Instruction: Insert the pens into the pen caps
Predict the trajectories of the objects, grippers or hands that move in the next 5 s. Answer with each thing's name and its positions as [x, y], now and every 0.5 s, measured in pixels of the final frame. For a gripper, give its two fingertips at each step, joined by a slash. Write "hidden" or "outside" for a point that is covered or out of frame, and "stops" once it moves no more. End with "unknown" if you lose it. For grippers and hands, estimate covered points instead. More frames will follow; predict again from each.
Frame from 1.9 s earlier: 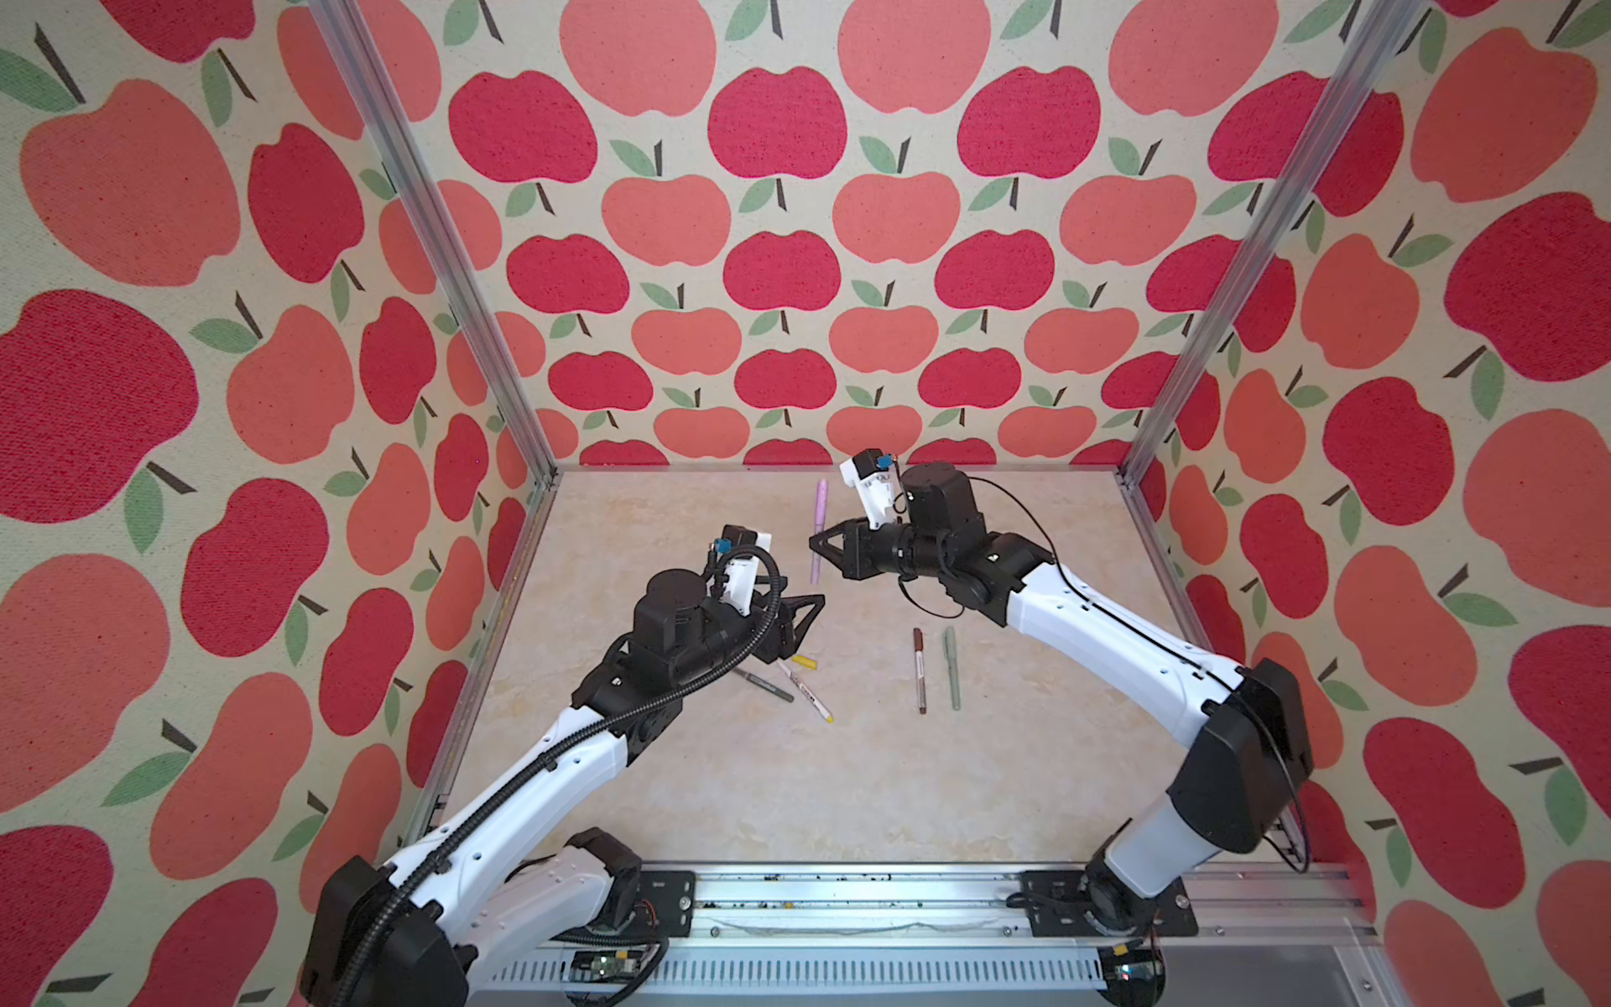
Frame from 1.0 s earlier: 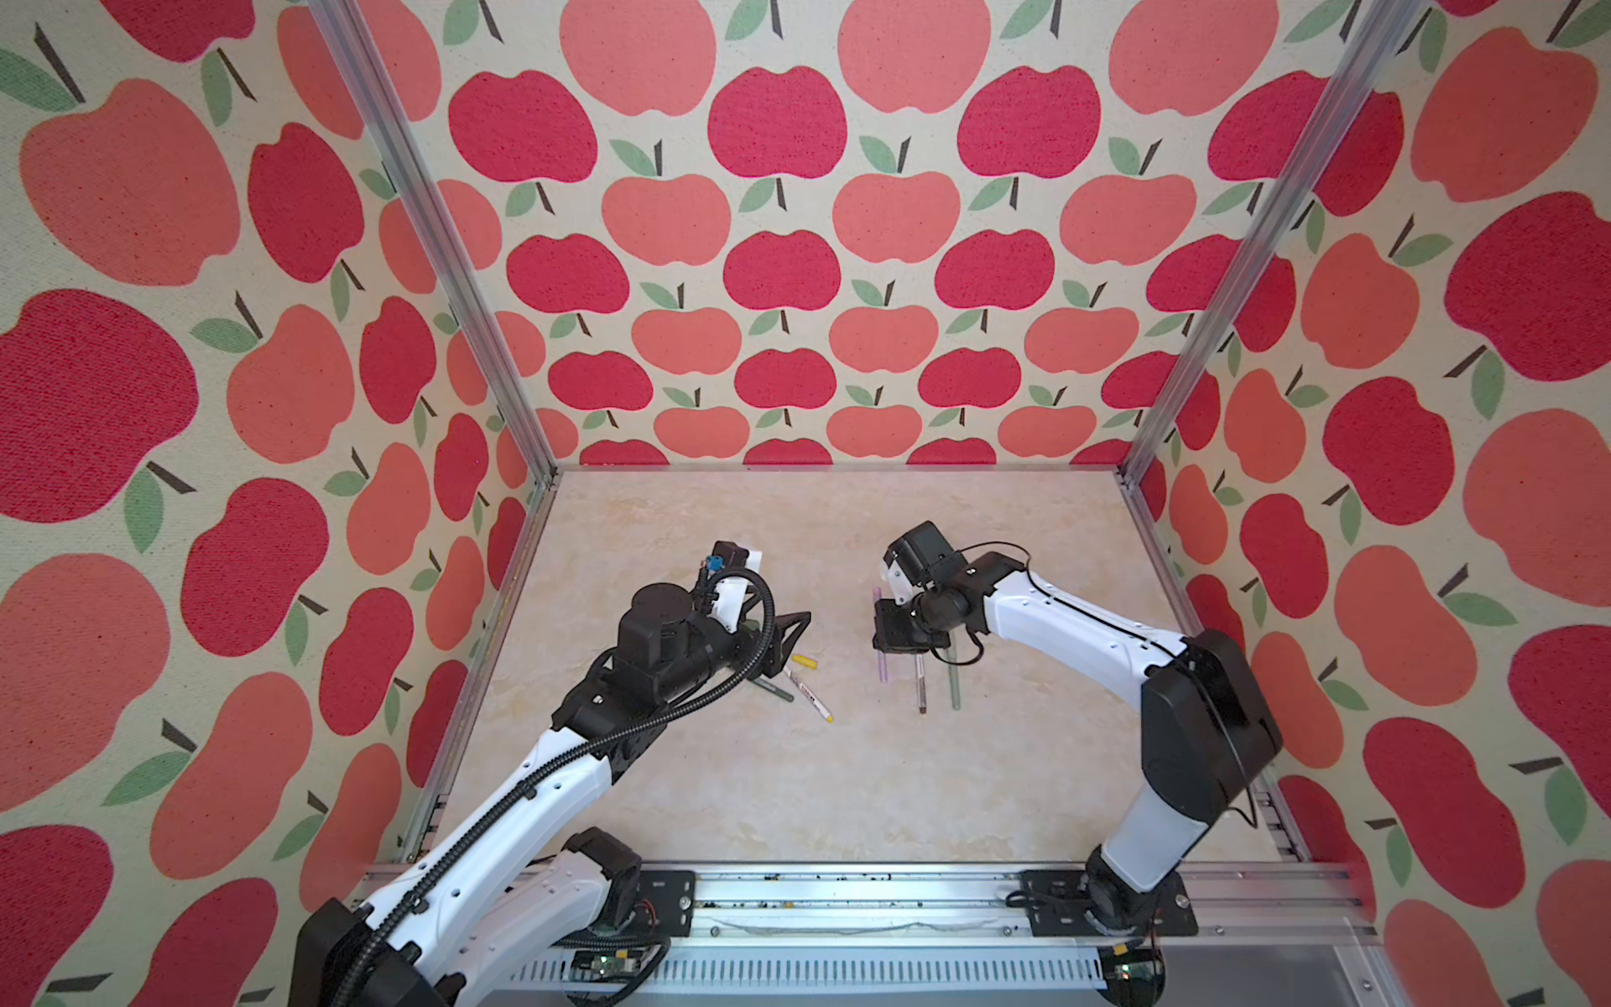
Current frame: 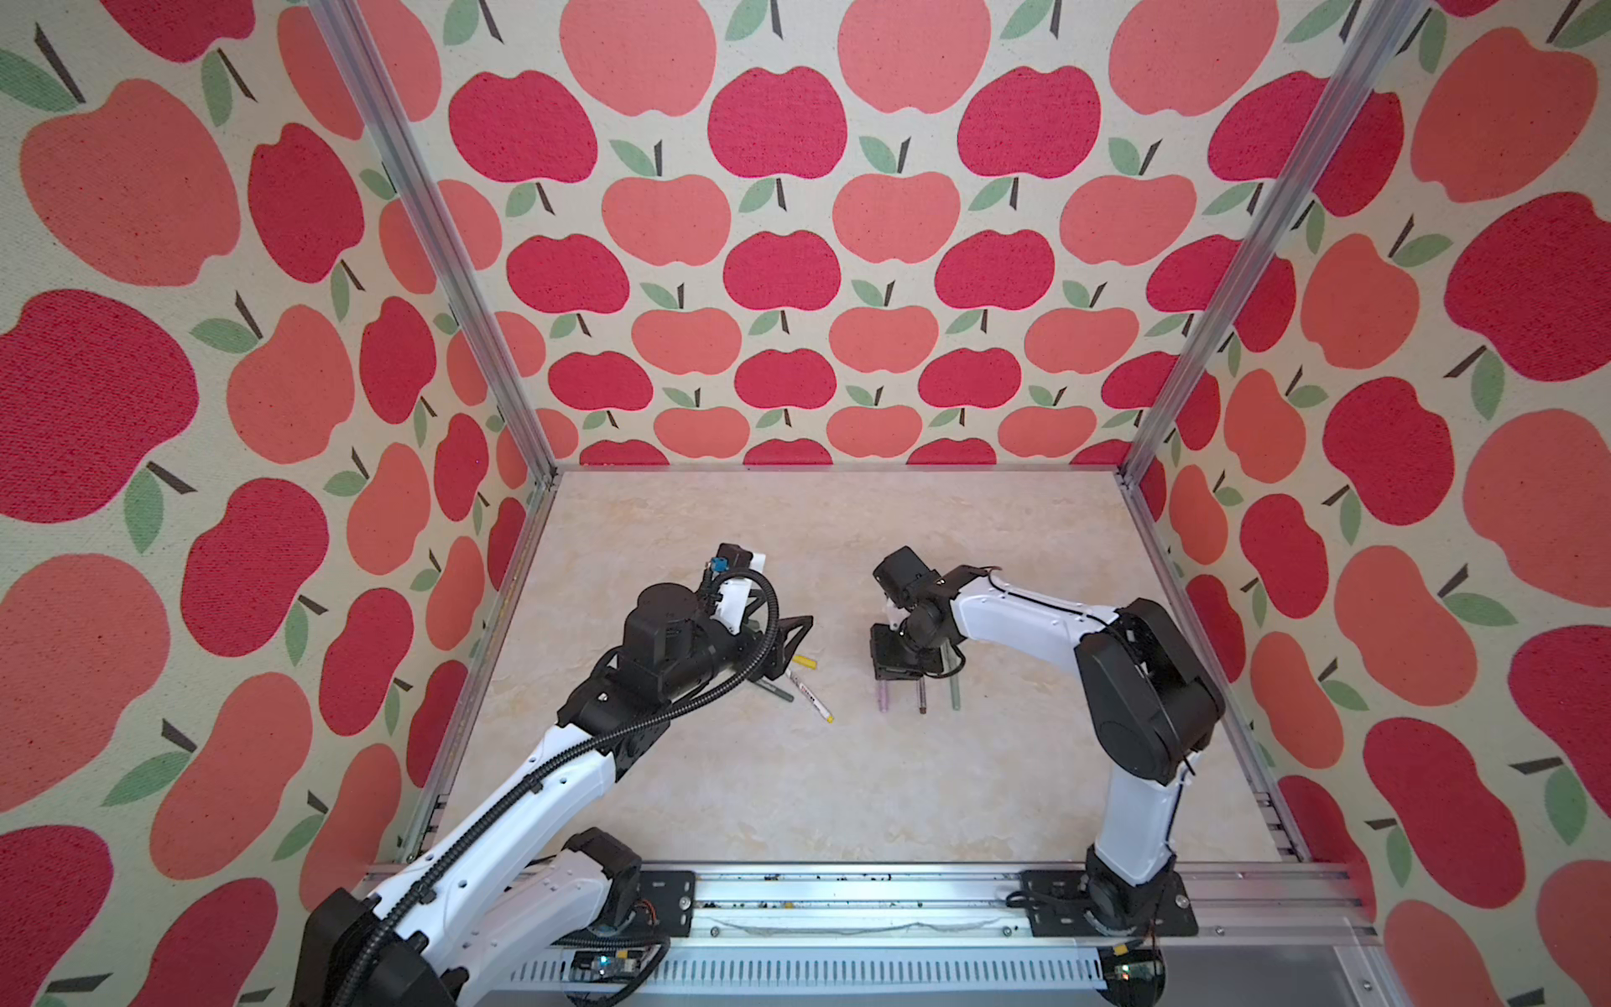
left gripper: [813, 617]/[785, 660] [813, 617]/[785, 660] [813, 617]/[785, 660] [813, 617]/[785, 660] [813, 617]/[785, 660] [813, 616]/[785, 660] [811, 614]/[784, 659] [802, 613]/[777, 658] [792, 612]/[769, 657] [759, 621]/[730, 641] [720, 632]/[682, 621]
right gripper: [876, 670]/[883, 677] [878, 673]/[885, 679] [880, 675]/[887, 681] [881, 677]/[889, 682] [881, 677]/[889, 682] [881, 674]/[891, 682] [879, 667]/[890, 678] [868, 652]/[882, 668] [858, 637]/[875, 659] [830, 646]/[850, 674] [797, 662]/[821, 696]

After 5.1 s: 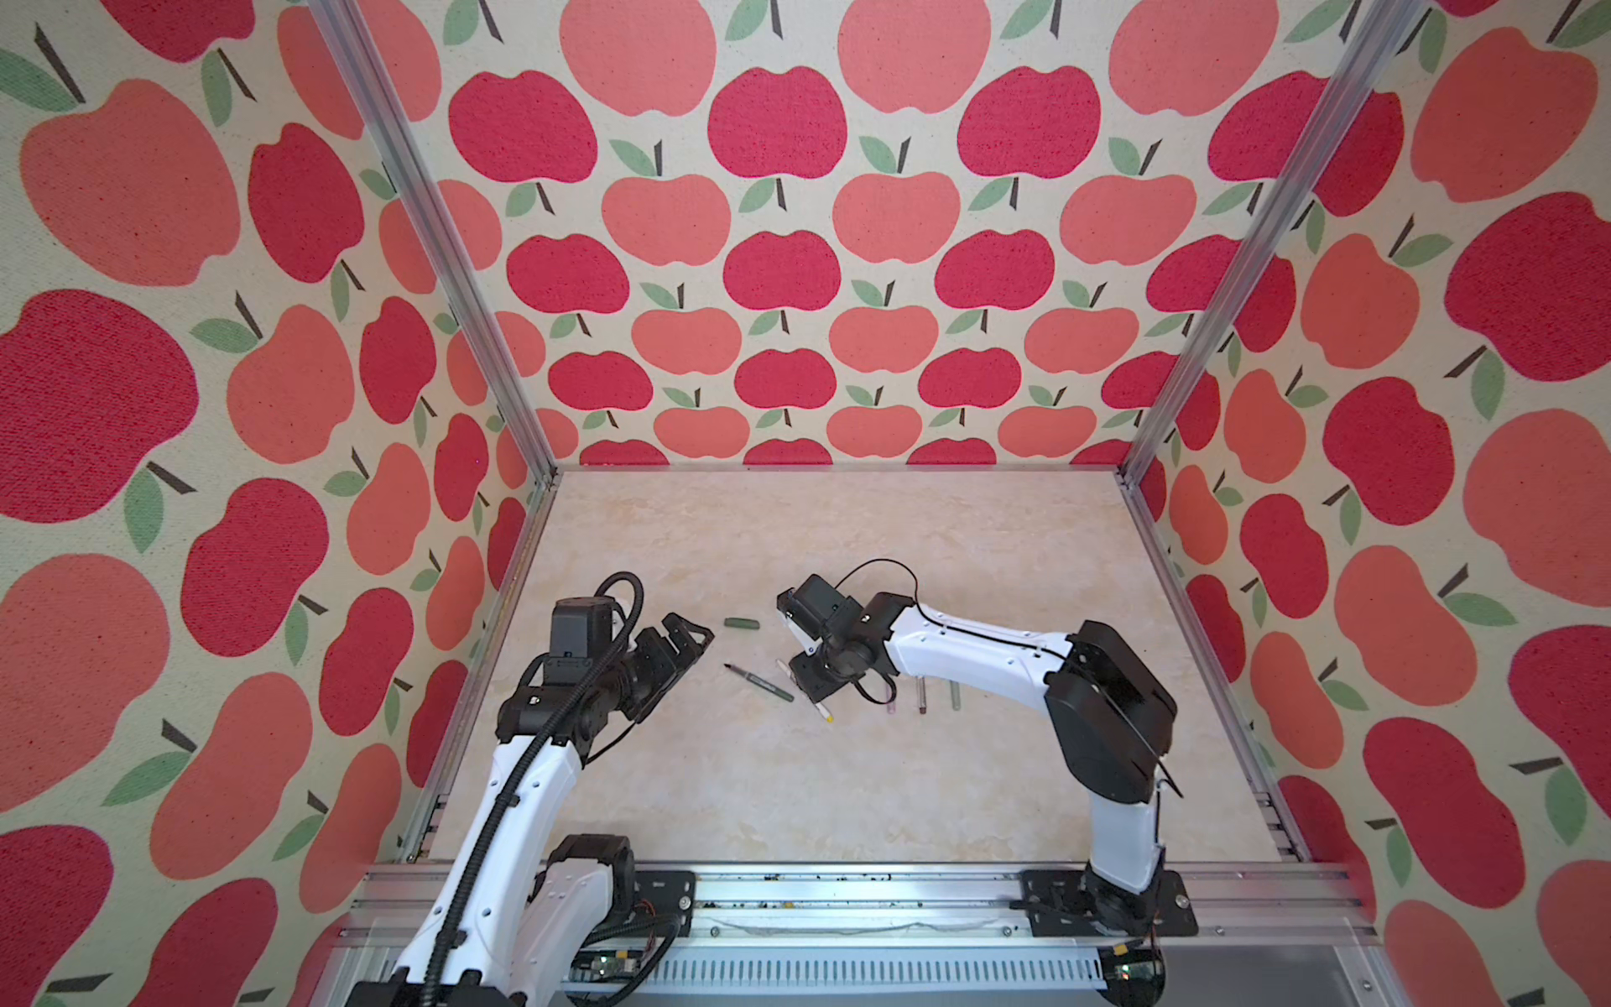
white pen: [808, 692] [808, 692] [808, 692] [806, 691] [805, 659] [805, 607] [795, 583] [783, 577] [780, 574] [773, 575] [751, 583]
left gripper: [712, 634]/[672, 617] [711, 628]/[668, 613] [710, 622]/[665, 609] [710, 615]/[665, 604] [727, 611]/[686, 618] [756, 610]/[721, 644] [788, 613]/[752, 656] [803, 610]/[770, 648] [801, 602]/[780, 628] [793, 603]/[784, 614] [772, 610]/[764, 620]
right gripper: [790, 665]/[815, 700] [783, 671]/[809, 704] [775, 677]/[803, 707] [777, 683]/[799, 707] [784, 654]/[799, 673] [794, 602]/[802, 615] [789, 579]/[794, 588] [778, 573]/[783, 582] [776, 569]/[780, 579] [778, 571]/[781, 581] [778, 587]/[787, 599]

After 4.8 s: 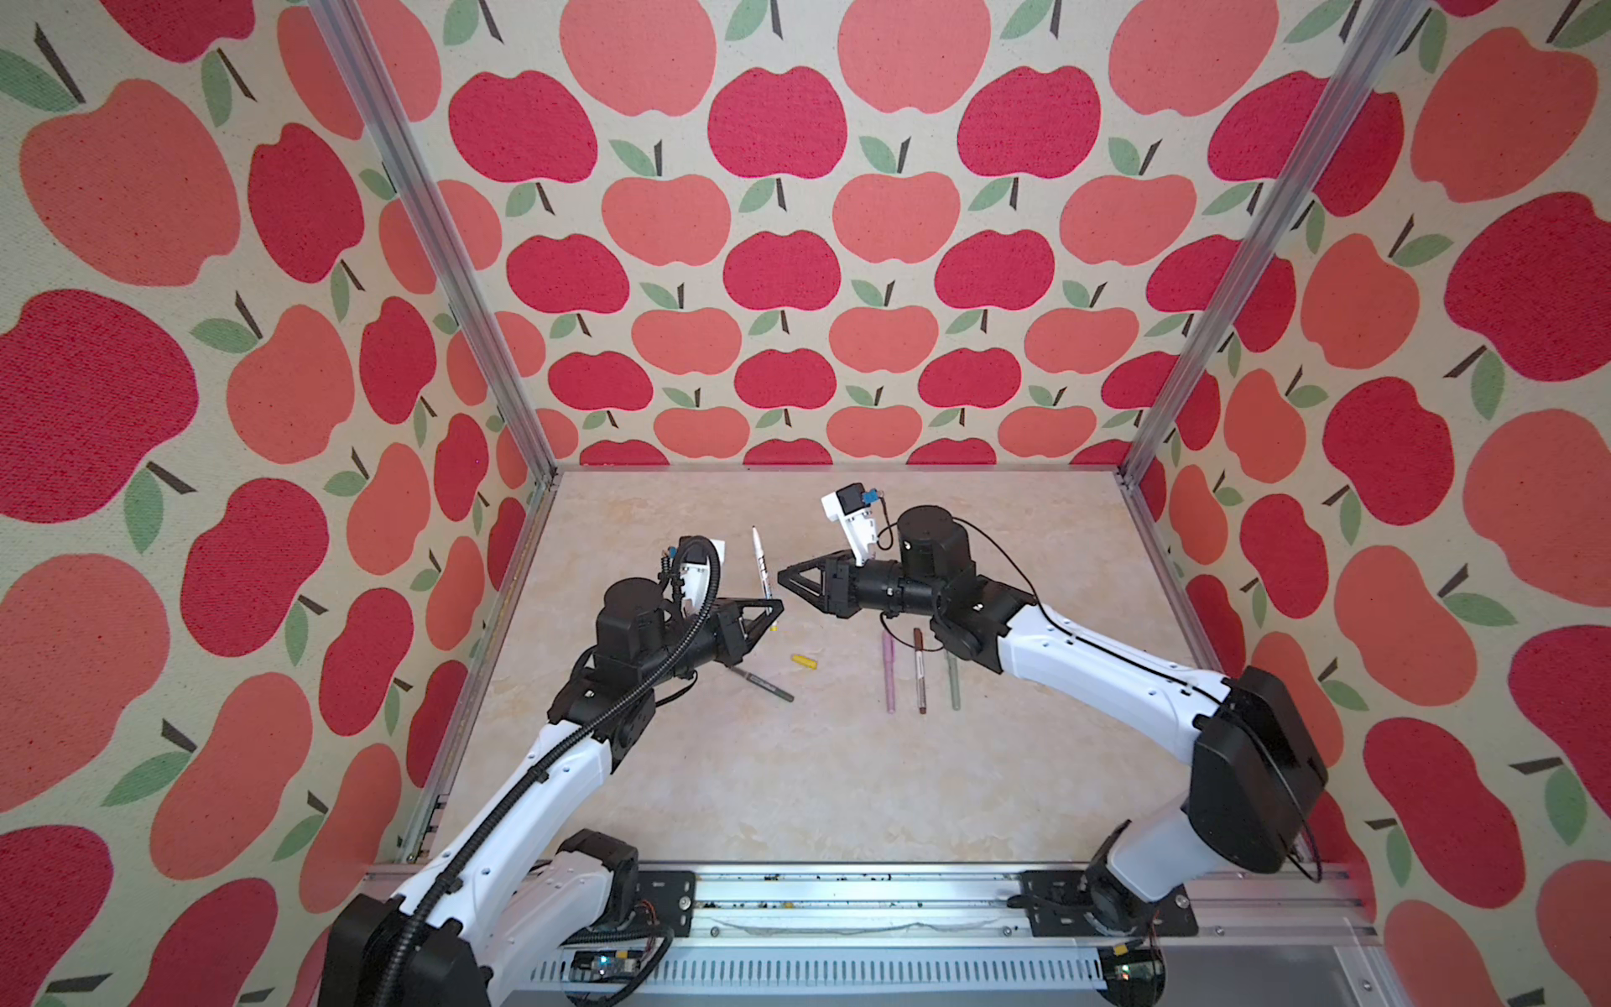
white pen: [763, 577] [734, 593] [706, 610] [693, 617] [692, 617] [690, 615] [690, 614] [690, 614] [690, 614] [720, 621] [797, 636]
left gripper: [783, 604]/[775, 614] [756, 618]/[748, 629] [728, 631]/[721, 644] [717, 637]/[710, 650] [715, 637]/[708, 650] [715, 637]/[707, 648] [714, 636]/[707, 647] [713, 635]/[707, 647] [712, 634]/[707, 647] [740, 644]/[735, 656] [808, 666]/[803, 676]
right gripper: [778, 574]/[783, 584] [778, 607]/[792, 622] [778, 639]/[802, 660] [785, 646]/[811, 671] [784, 636]/[805, 656] [781, 638]/[795, 648] [776, 641]/[787, 649] [770, 644]/[781, 651] [773, 646]/[783, 654] [815, 624]/[825, 631] [860, 570]/[868, 587]

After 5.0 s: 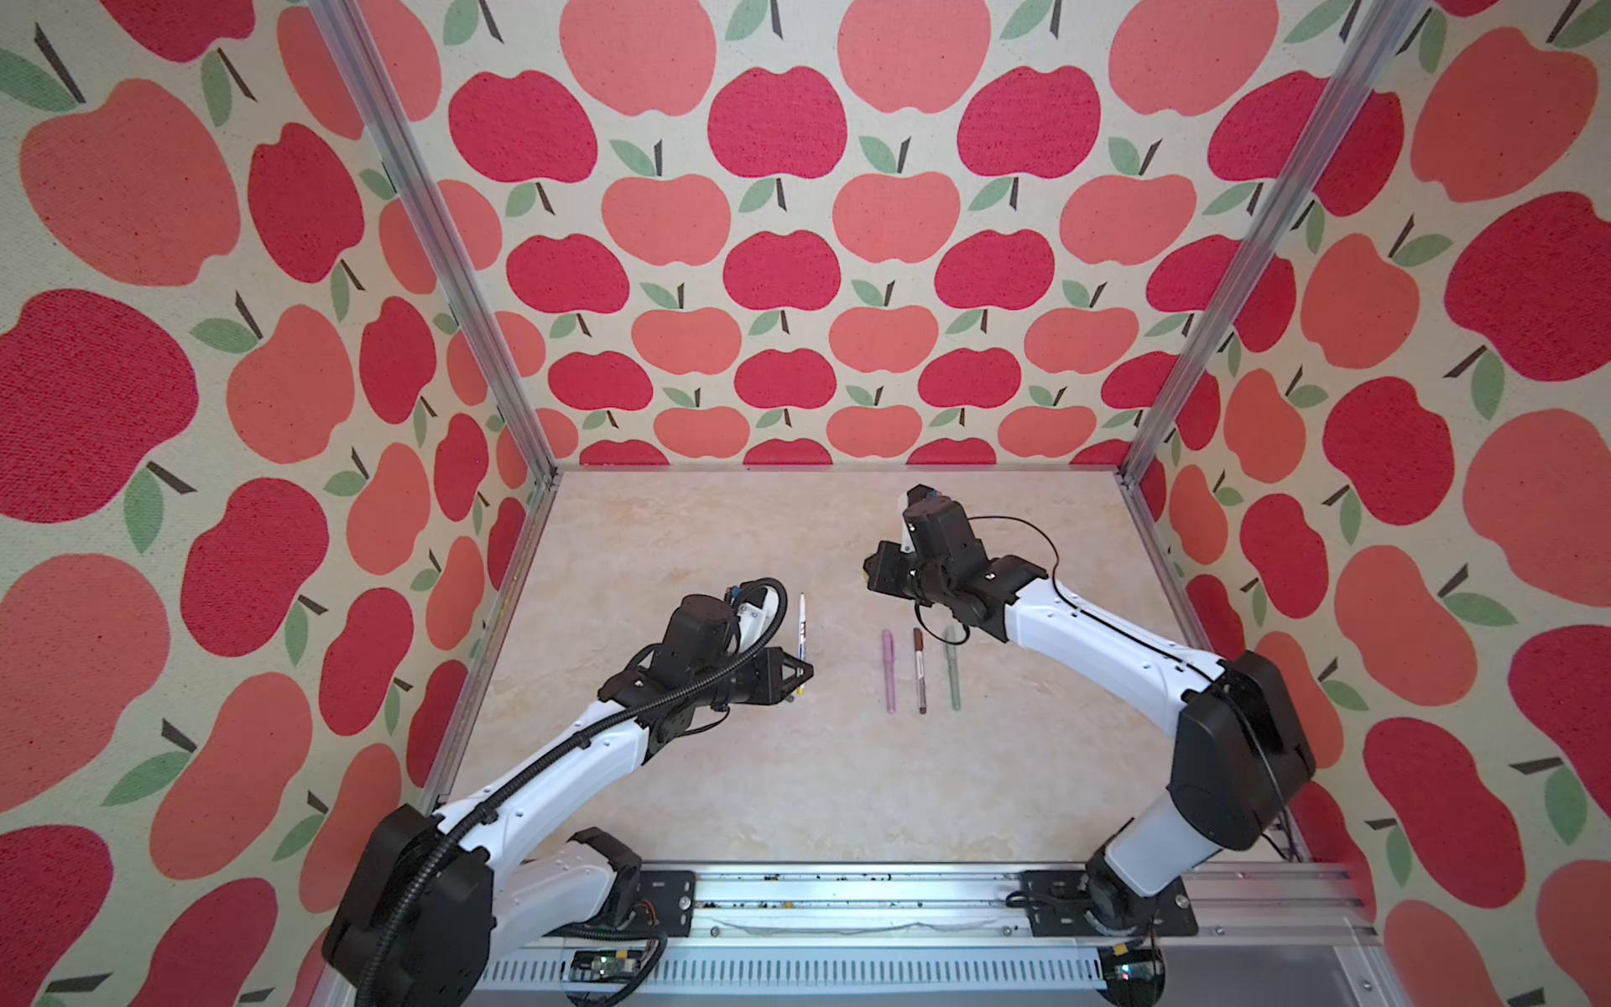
yellow pen cap: hidden [845, 569] [838, 574] [836, 577] [832, 577] [827, 579] [823, 581] [820, 582] [815, 585] [820, 588] [834, 593]
right gripper: [863, 566]/[871, 584] [840, 554]/[848, 569] [831, 559]/[838, 572] [830, 562]/[838, 574] [827, 564]/[835, 575] [822, 564]/[829, 577] [818, 566]/[824, 577] [814, 567]/[820, 577] [810, 570]/[817, 580] [818, 577]/[824, 587] [838, 589]/[841, 600]

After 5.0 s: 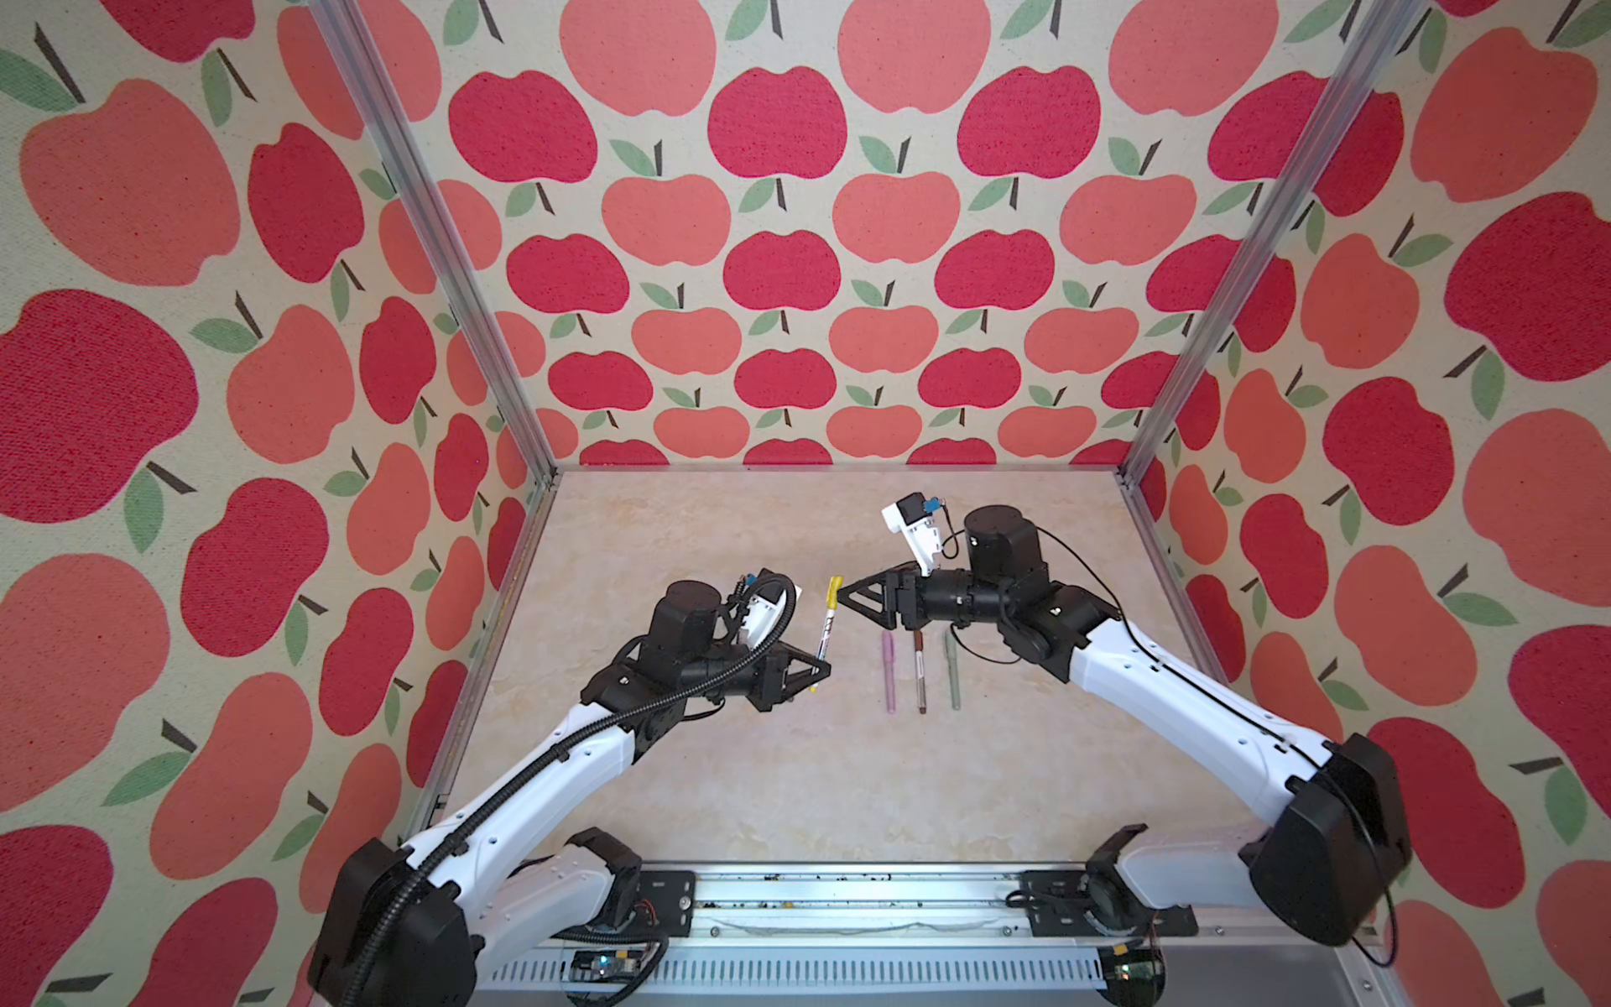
white pen: [826, 637] [833, 657] [833, 652] [828, 641] [826, 628] [826, 616] [826, 609] [823, 607] [813, 612] [798, 597] [798, 592]
yellow pen cap: [833, 592] [843, 614] [841, 609] [835, 602] [832, 590] [831, 580] [829, 573] [828, 571] [813, 569] [793, 559] [793, 554]
left gripper: [831, 665]/[826, 675] [836, 682]/[831, 692] [838, 680]/[833, 690] [835, 665]/[830, 675] [832, 651]/[827, 661] [832, 640]/[827, 650] [833, 632]/[828, 642] [831, 629]/[826, 639] [823, 629]/[818, 639] stops
right gripper: [838, 589]/[841, 599] [833, 594]/[838, 604] [833, 589]/[838, 599] [826, 577]/[831, 587] [822, 564]/[827, 574] [822, 556]/[827, 566] [822, 549]/[827, 559] [821, 546]/[826, 556] [805, 546]/[810, 559] [793, 592]/[798, 602] [793, 597]/[798, 607]

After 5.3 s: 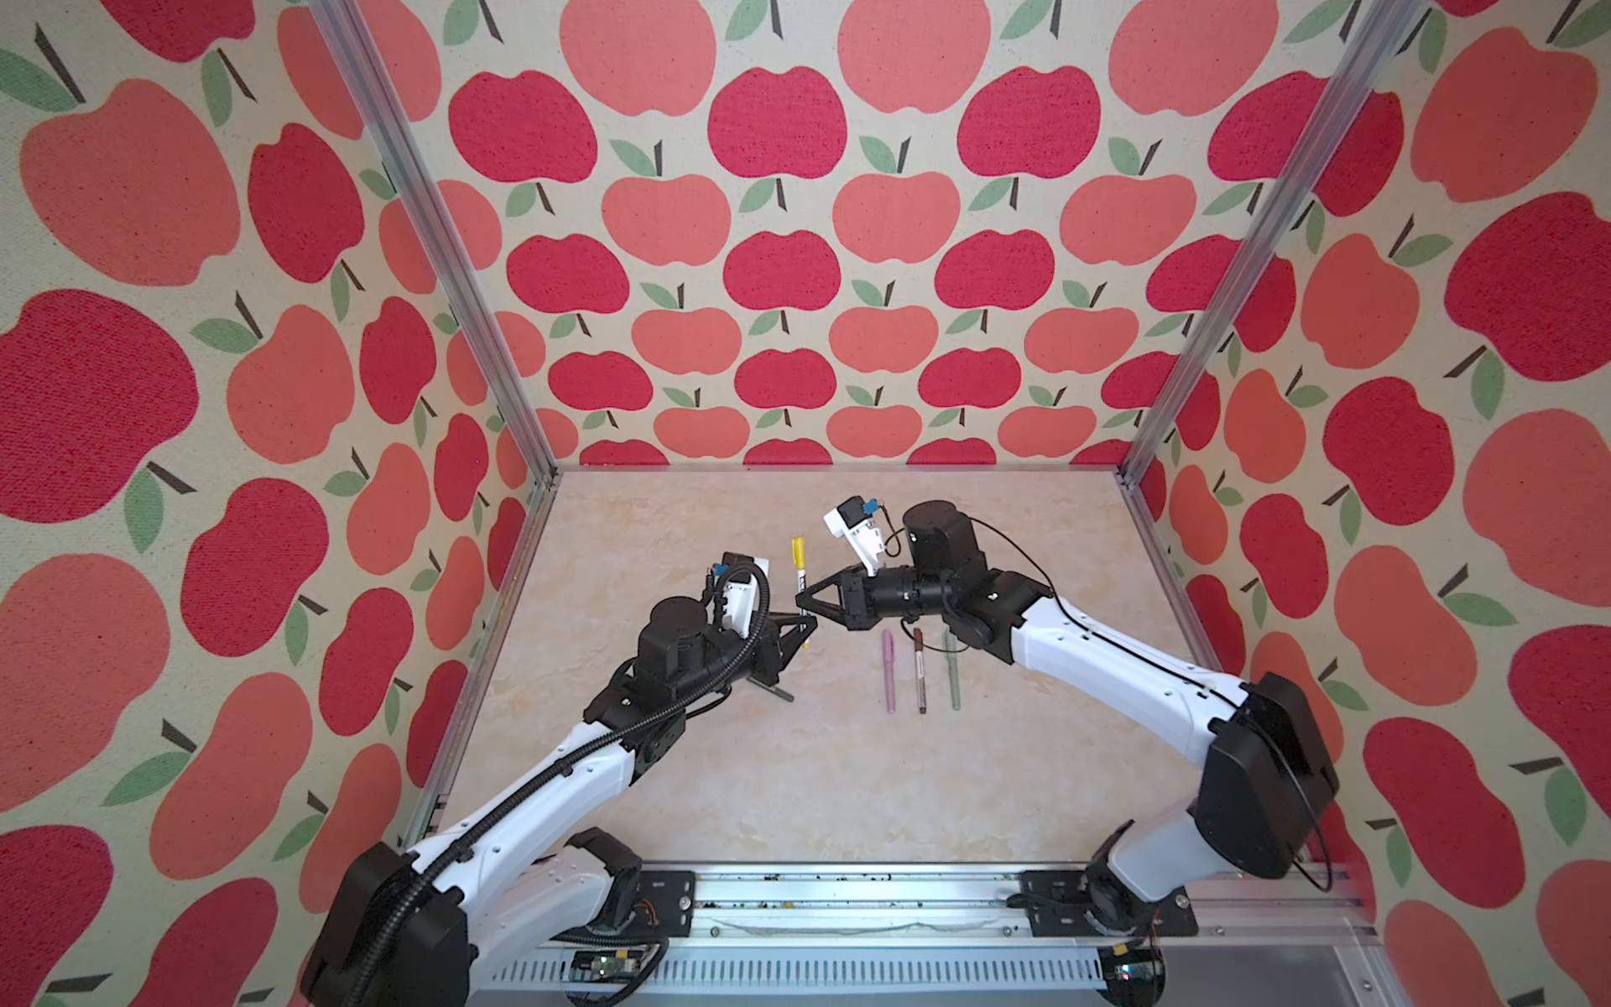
white pen: [801, 592] [821, 624] [842, 656] [851, 671] stops
yellow pen cap: [798, 554] [819, 586] [839, 618] [849, 633] [855, 641] [856, 640] [854, 639] [853, 639] [853, 639] [853, 639] hidden
left gripper: [818, 617]/[805, 639] [802, 618]/[787, 653] [786, 619]/[769, 667] [783, 619]/[765, 670] [783, 619]/[765, 670] [783, 619]/[765, 670] [781, 618]/[764, 668] [779, 617]/[761, 667] [770, 614]/[755, 665] [758, 609]/[745, 662] [733, 607]/[725, 660]
right gripper: [796, 597]/[801, 607] [815, 625]/[821, 634] [834, 654]/[842, 662] [844, 667]/[851, 674] [851, 675]/[858, 682] [852, 674]/[859, 682] [849, 671]/[858, 678] [847, 668]/[858, 677] [843, 655]/[858, 668] [838, 634]/[858, 652] [788, 637]/[813, 665]

